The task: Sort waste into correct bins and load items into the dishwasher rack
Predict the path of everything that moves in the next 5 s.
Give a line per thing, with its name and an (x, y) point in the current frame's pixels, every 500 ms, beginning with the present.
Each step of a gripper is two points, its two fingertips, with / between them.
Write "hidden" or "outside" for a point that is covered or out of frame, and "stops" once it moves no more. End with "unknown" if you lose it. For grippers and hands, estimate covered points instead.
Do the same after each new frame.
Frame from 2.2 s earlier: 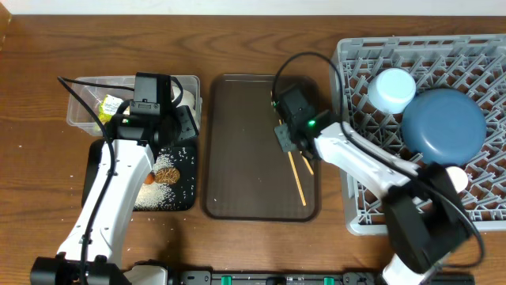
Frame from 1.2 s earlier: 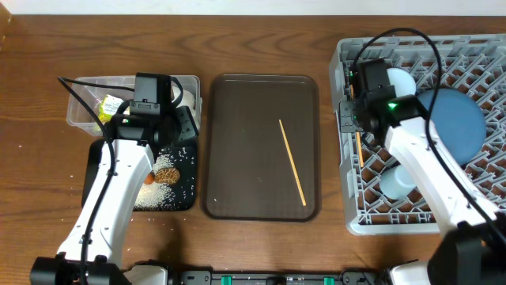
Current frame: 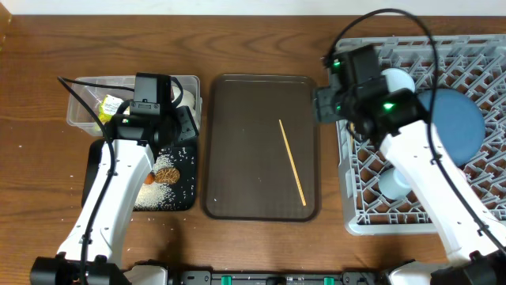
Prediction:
wooden chopstick: (293, 162) (293, 162) (293, 162) (292, 162) (325, 139) (360, 119) (362, 130) (356, 137) stops
robot's right gripper: (309, 101)/(337, 95) (284, 143)/(305, 134) (288, 158)/(290, 157) (289, 157)/(289, 157) (305, 111)/(305, 111) (363, 110)/(363, 110) (360, 119)/(365, 119) (351, 117)/(374, 117) (357, 88)/(401, 88) (364, 84)/(411, 86) (364, 84)/(411, 86)

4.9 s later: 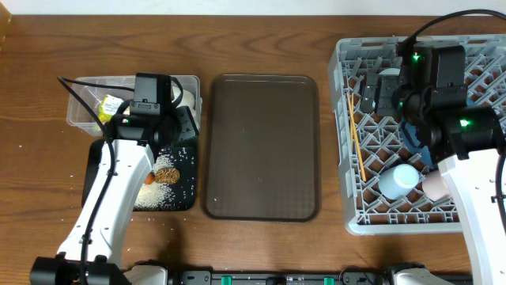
robot's left gripper: (171, 130)/(190, 123) (171, 131)/(190, 123) (171, 131)/(190, 123) (171, 131)/(190, 123) (171, 131)/(191, 123) (171, 131)/(191, 123) (163, 134)/(199, 120) (163, 134)/(199, 120) (163, 134)/(199, 120) (159, 129)/(195, 115) (154, 150)/(189, 138)
robot's right gripper: (364, 84)/(411, 86) (366, 81)/(414, 83) (387, 122)/(434, 125) (383, 152)/(427, 156) (369, 162)/(412, 161) (373, 162)/(418, 161) stops

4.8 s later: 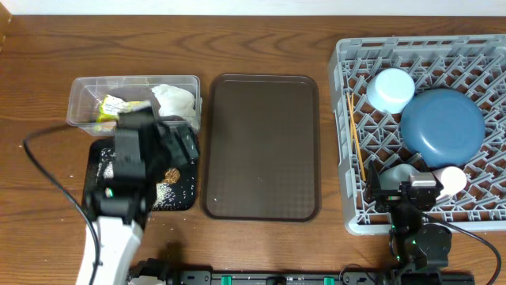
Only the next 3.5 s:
robot's left gripper: (152, 145)/(189, 131) (151, 159)/(185, 147) (149, 168)/(181, 158) (147, 169)/(183, 163) (143, 163)/(182, 160) stops

